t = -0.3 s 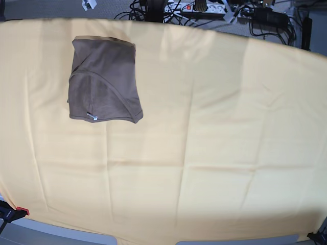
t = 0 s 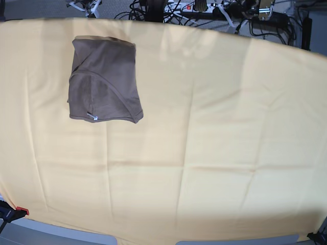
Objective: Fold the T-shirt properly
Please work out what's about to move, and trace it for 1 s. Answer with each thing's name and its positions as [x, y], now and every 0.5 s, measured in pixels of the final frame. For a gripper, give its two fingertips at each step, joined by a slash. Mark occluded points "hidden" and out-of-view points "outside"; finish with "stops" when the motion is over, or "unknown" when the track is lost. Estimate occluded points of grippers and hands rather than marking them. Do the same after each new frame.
robot's left gripper: [217, 13]/[217, 13] [208, 14]/[208, 14] [184, 10]/[184, 10]
robot's right gripper: [100, 2]/[100, 2] [111, 1]/[111, 1] outside

